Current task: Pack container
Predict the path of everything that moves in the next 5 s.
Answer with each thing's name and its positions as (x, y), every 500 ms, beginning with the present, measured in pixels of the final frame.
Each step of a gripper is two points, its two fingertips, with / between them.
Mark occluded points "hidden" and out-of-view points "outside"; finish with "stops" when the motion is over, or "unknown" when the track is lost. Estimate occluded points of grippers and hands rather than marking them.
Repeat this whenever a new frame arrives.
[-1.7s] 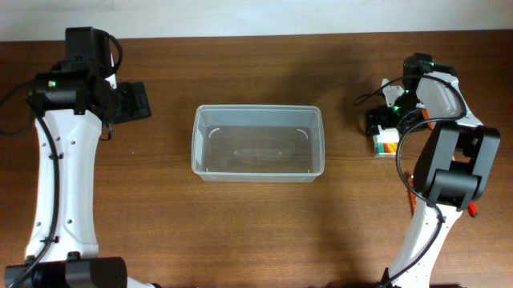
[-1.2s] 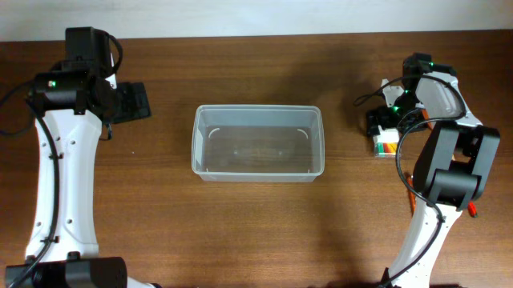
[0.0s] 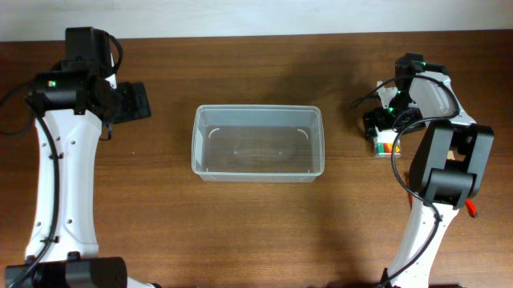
clear pack of coloured tools: (386, 135) (386, 135) (386, 135) (387, 135) (391, 124) (372, 111) (316, 119) (270, 127) (268, 137) (267, 146) (269, 147)
robot's right gripper: (367, 138)/(399, 133) (367, 137)/(399, 132) (369, 135)/(395, 131) (372, 135)/(392, 132) (376, 124)/(396, 122) (367, 99)/(389, 95) (296, 118)/(315, 106) (252, 135)/(265, 116) (253, 147)/(264, 130) (255, 157)/(265, 140) (259, 153)/(274, 132)

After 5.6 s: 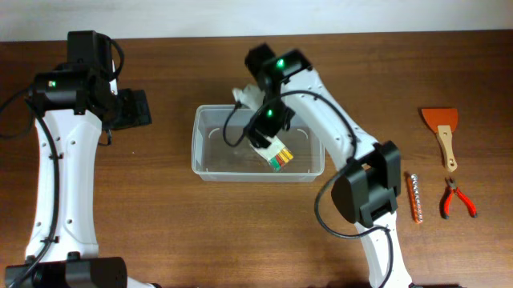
robot's right gripper: (256, 144)/(277, 118) (319, 81)/(359, 59) (400, 126)/(449, 122) (406, 118)/(451, 109) (402, 124)/(443, 114) (414, 155)/(454, 153) (416, 154)/(455, 152) (408, 164)/(445, 162) (406, 173)/(441, 170) (417, 173)/(458, 169) (430, 190)/(473, 194)

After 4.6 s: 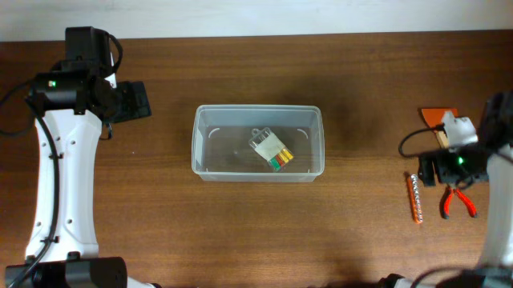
robot's right gripper: (420, 176)/(463, 172) (432, 192)/(474, 196) (407, 197)/(443, 194) (402, 204)/(436, 201) (404, 202)/(439, 199) (403, 204)/(438, 202) (399, 199)/(434, 194) (397, 197)/(431, 191) (397, 197)/(431, 192) (399, 195)/(425, 194) (403, 194)/(420, 194)

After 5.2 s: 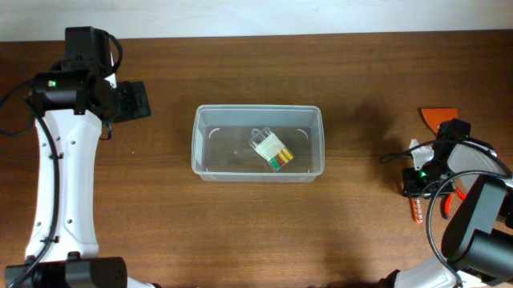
orange socket rail: (414, 198) (414, 198) (414, 198) (421, 166) (380, 106) (309, 100) (287, 115) (285, 129) (284, 135) (285, 138) (289, 135)
robot's right gripper: (405, 194)/(418, 194) (408, 194)/(415, 194) (412, 195)/(413, 194) (427, 163)/(429, 163) (365, 91)/(367, 90) (289, 85)/(290, 83) (276, 108)/(276, 106) (278, 126)/(279, 124) (277, 134)/(278, 132) (278, 140)/(279, 135) (277, 144)/(280, 132)

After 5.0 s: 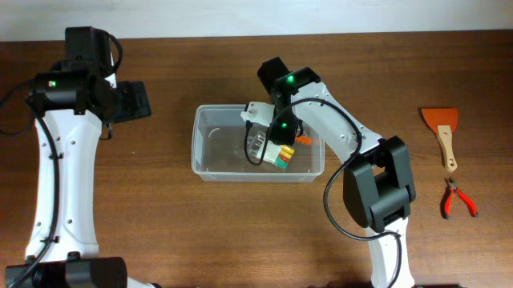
robot's right gripper: (277, 144)/(280, 132) (282, 158)/(290, 126) (356, 105)/(384, 69) (486, 94)/outside (463, 109)/(503, 105) (439, 134)/(473, 132) (430, 152)/(462, 152) (427, 148)/(460, 145) (423, 148)/(456, 145) (424, 148)/(457, 144) (436, 148)/(456, 148)

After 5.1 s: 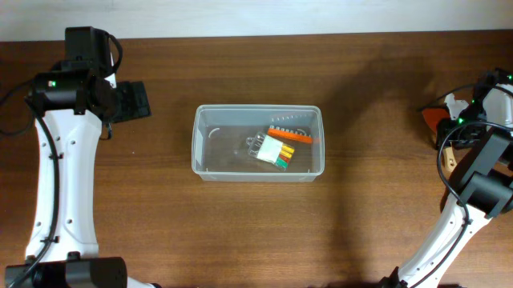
orange scraper with wooden handle: (442, 138) (434, 108) (426, 78) (400, 60) (297, 92) (255, 114) (253, 129) (251, 145) stops
robot's right gripper: (438, 148)/(455, 147) (446, 148)/(450, 148) (455, 120)/(457, 120) (394, 60)/(397, 59) (283, 95)/(284, 93) (273, 133)/(273, 131) (270, 142)/(271, 139) (269, 149)/(272, 126) (304, 98)/(327, 60) (466, 90)/outside (472, 165)/outside

